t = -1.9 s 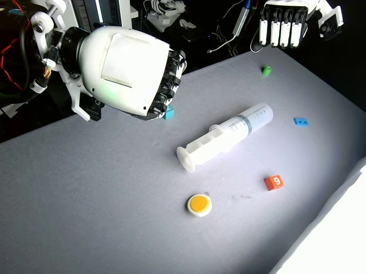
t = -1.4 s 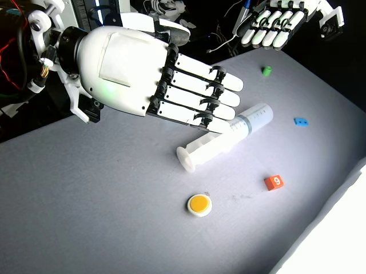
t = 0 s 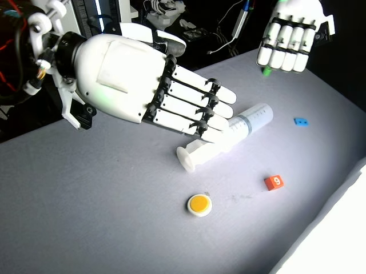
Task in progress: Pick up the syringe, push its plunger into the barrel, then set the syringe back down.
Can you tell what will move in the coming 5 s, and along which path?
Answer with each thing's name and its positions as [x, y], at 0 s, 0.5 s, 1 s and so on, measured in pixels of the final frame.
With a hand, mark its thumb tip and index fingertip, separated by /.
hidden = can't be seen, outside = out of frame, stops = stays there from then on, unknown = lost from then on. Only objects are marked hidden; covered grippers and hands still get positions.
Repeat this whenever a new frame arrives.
large white plastic syringe: [227, 136] [227, 136] [227, 136] [227, 136] [227, 136] [227, 136] [226, 136] [225, 134] [224, 131] [230, 123] [239, 114]
left robot hand: [185, 47]/[236, 99] [186, 34]/[242, 84] [185, 35]/[239, 87] [184, 48]/[229, 107] [185, 45]/[230, 105] [190, 40]/[236, 102] [190, 37]/[237, 100] [190, 37]/[236, 102] [190, 39]/[236, 105] [189, 44]/[233, 110] [196, 44]/[233, 125]
right robot hand: [261, 45]/[261, 65] [251, 64]/[275, 91] [234, 77]/[270, 110] [227, 90]/[259, 127] [225, 100]/[255, 138] [227, 102]/[254, 143] [228, 103]/[251, 146] [227, 102]/[246, 141] [226, 100]/[240, 135] [228, 97]/[244, 128] [232, 89]/[254, 122]

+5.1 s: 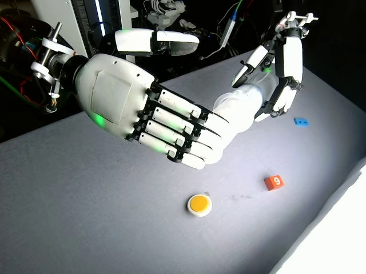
large white plastic syringe: [241, 113] [245, 111] [248, 110] [250, 110] [252, 105] [254, 102] [255, 100] [253, 101] [250, 104] [240, 114] [241, 122]
left robot hand: [198, 43]/[233, 129] [207, 42]/[233, 147] [218, 43]/[246, 133] [222, 50]/[246, 132] [228, 48]/[250, 119] [232, 44]/[253, 110] [233, 39]/[254, 102] [224, 30]/[250, 95] [203, 30]/[239, 99] [186, 70]/[212, 126] [184, 70]/[212, 123]
right robot hand: [233, 87]/[256, 120] [238, 83]/[262, 118] [240, 84]/[264, 117] [241, 85]/[265, 117] [241, 86]/[263, 117] [240, 86]/[262, 116] [239, 85]/[260, 116] [237, 84]/[259, 117] [238, 90]/[259, 119] [230, 101]/[246, 129] [232, 110]/[249, 138]

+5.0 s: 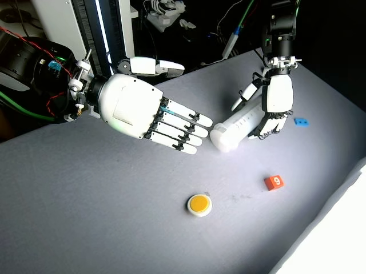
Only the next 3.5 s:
large white plastic syringe: [241, 122] [242, 129] stops
left robot hand: [184, 70]/[212, 123] [185, 70]/[213, 122] [185, 70]/[213, 122] [185, 67]/[206, 118] [182, 62]/[175, 99] [176, 88]/[168, 98] [168, 87]/[161, 94] [167, 77]/[162, 82]
right robot hand: [232, 110]/[249, 138] [236, 116]/[256, 144] [230, 106]/[278, 147] [234, 78]/[282, 117] [234, 47]/[255, 64] [249, 35]/[253, 52] [251, 32]/[250, 48] [252, 31]/[249, 46]

